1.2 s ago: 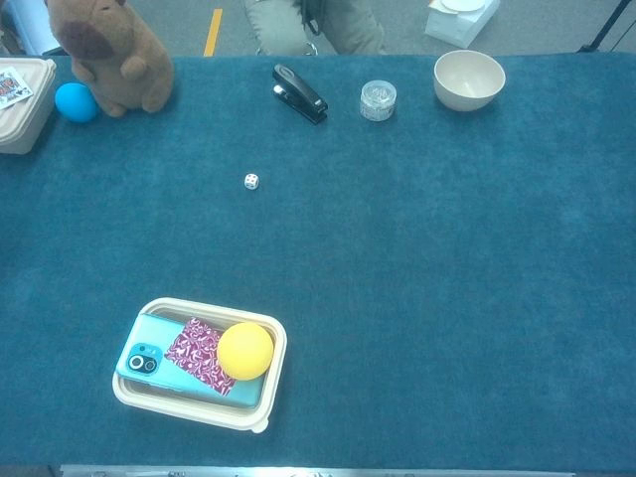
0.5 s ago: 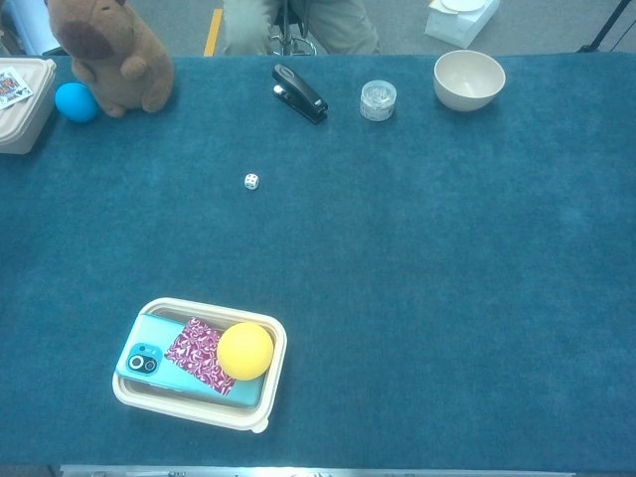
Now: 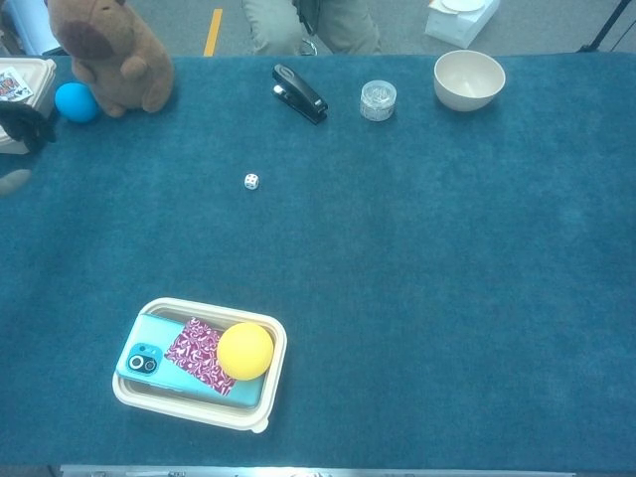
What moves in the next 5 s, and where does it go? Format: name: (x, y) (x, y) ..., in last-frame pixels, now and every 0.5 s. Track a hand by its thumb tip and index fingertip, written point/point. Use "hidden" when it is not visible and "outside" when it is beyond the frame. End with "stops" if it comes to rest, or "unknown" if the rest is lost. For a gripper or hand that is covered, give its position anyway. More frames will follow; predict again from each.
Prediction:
small white die: (251, 182) (251, 182) (251, 182) (251, 182) (251, 182) (251, 182) (257, 183) (265, 184) (273, 184) stops
silver robot hand: (29, 174)/(53, 139) (90, 192)/(125, 154) (131, 188)/(168, 164) (169, 184)/(205, 172) (195, 185)/(229, 176) (205, 187)/(238, 180) (215, 189)/(246, 181) (226, 188)/(258, 181) (233, 183)/(266, 177) (237, 176)/(269, 168) (241, 175)/(271, 168)

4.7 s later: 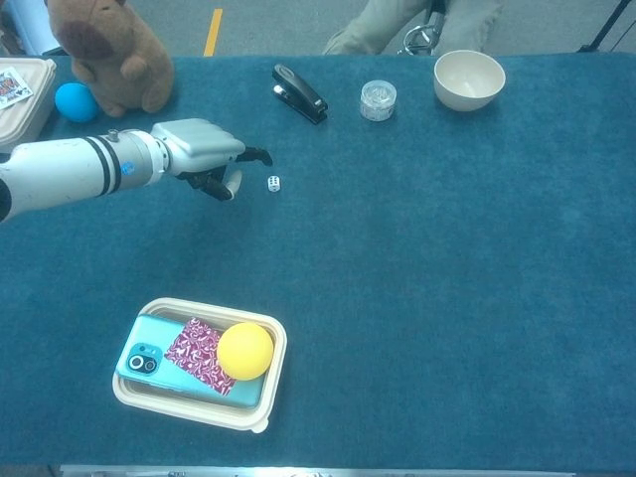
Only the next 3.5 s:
small white die: (274, 184) (274, 184) (276, 186) (282, 196) (285, 201) stops
silver robot hand: (240, 172)/(270, 164) (241, 177)/(271, 171) (246, 183)/(272, 179) (250, 191)/(278, 189) (254, 192)/(283, 188) (259, 193)/(289, 189) (241, 173)/(272, 166) (126, 109)/(151, 72)

